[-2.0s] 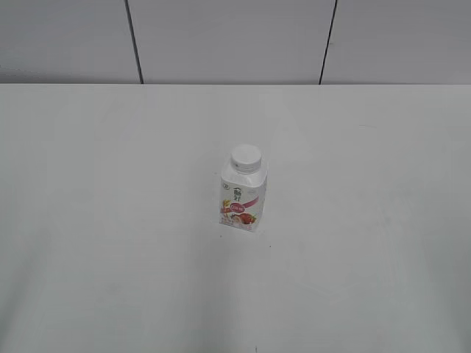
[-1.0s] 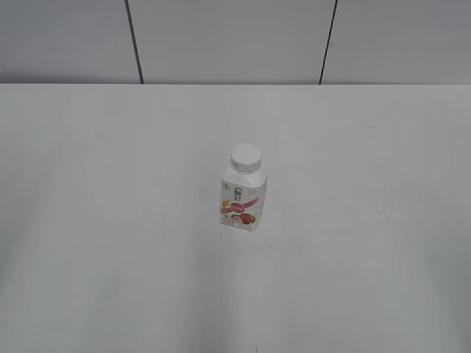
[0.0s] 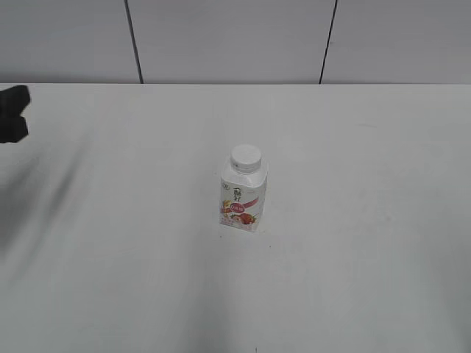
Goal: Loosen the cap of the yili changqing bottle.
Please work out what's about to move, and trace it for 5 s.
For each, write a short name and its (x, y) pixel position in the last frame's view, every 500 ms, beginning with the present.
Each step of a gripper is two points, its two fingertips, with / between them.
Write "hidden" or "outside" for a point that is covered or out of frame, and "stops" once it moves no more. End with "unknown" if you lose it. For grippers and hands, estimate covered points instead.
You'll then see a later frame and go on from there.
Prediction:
white yogurt bottle: (244, 193) (244, 193) (244, 193) (245, 192) (253, 188) stops
white bottle cap: (246, 156) (246, 156) (246, 156) (248, 155) (255, 153) stops
robot's left gripper: outside/(20, 86) (100, 112)/(120, 125) (167, 151)/(174, 174) (228, 162)/(232, 190) (248, 178)/(252, 206) (251, 178)/(256, 199) (251, 178)/(256, 199) (252, 182)/(255, 204) stops
robot's right gripper: outside outside outside outside outside outside outside outside (349, 110)/(372, 104) (257, 136)/(290, 130) (232, 147)/(265, 142)

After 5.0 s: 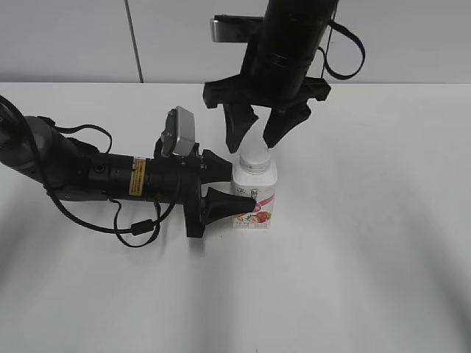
robot's right gripper: (233, 147)/(266, 143) (238, 154)/(270, 147) (241, 159)/(267, 153) (245, 163)/(250, 145) (241, 156)/(244, 140) (225, 113)/(254, 101) (240, 136)/(273, 128) (242, 146)/(275, 139) (241, 159)/(274, 152) (244, 165)/(271, 159) (248, 168)/(262, 152)

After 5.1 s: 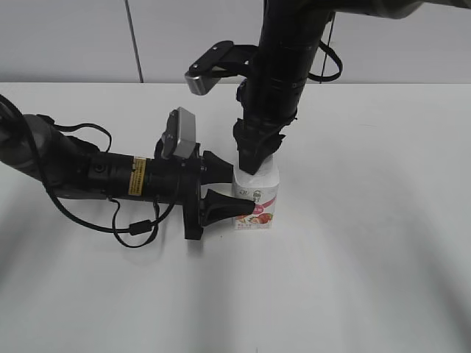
robot's right gripper: (250, 169)/(259, 151) (256, 171)/(254, 150) (260, 172)/(249, 151) (245, 153)/(243, 127) (238, 131)/(270, 121) (244, 157)/(282, 150) (241, 161)/(279, 155) (240, 169)/(278, 163) (242, 170)/(274, 166) stops

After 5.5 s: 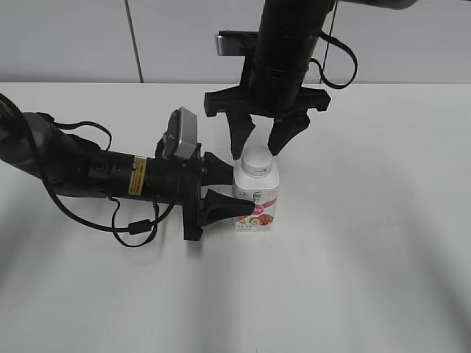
white yogurt bottle: (256, 193) (256, 193) (256, 193) (256, 193) (256, 193) (256, 193) (256, 193) (256, 193) (256, 191) (251, 171) (251, 170)
white bottle cap: (257, 158) (258, 159) (258, 159) (258, 159) (259, 159) (258, 158) (256, 157) (246, 129) (292, 100) (369, 122) (346, 178)
robot's left gripper: (251, 190)/(253, 211) (251, 190)/(253, 211) (251, 190)/(253, 211) (251, 190)/(253, 211) (251, 190)/(253, 211) (251, 190)/(253, 211) (251, 190)/(253, 212) (251, 190)/(253, 211) (251, 186)/(253, 207) (246, 165)/(253, 184) (246, 164)/(252, 182)
robot's right gripper: (236, 155)/(269, 152) (240, 158)/(273, 154) (241, 158)/(272, 154) (241, 158)/(272, 154) (243, 164)/(272, 159) (252, 170)/(265, 153) (266, 170)/(246, 152) (255, 141)/(235, 121) (279, 105)/(294, 86) (352, 124)/(376, 118) (332, 179)/(354, 176)

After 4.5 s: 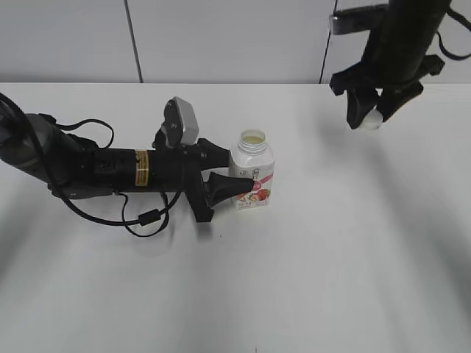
white bottle cap: (369, 119) (346, 177) (343, 182) stops
robot's left gripper: (246, 165)/(253, 184) (246, 164)/(252, 182) (246, 164)/(252, 182) (237, 176)/(246, 205) (201, 135)/(212, 162) (119, 77)/(141, 105) (17, 78)/(57, 96) outside/(26, 117) outside outside outside
robot's right gripper: (352, 122)/(376, 115) (333, 178)/(355, 176) (325, 183)/(354, 180) (326, 169)/(361, 164) (335, 134)/(370, 129) (340, 75)/(378, 70) (365, 64)/(403, 52) (418, 83)/(458, 73) (460, 74)/outside outside outside

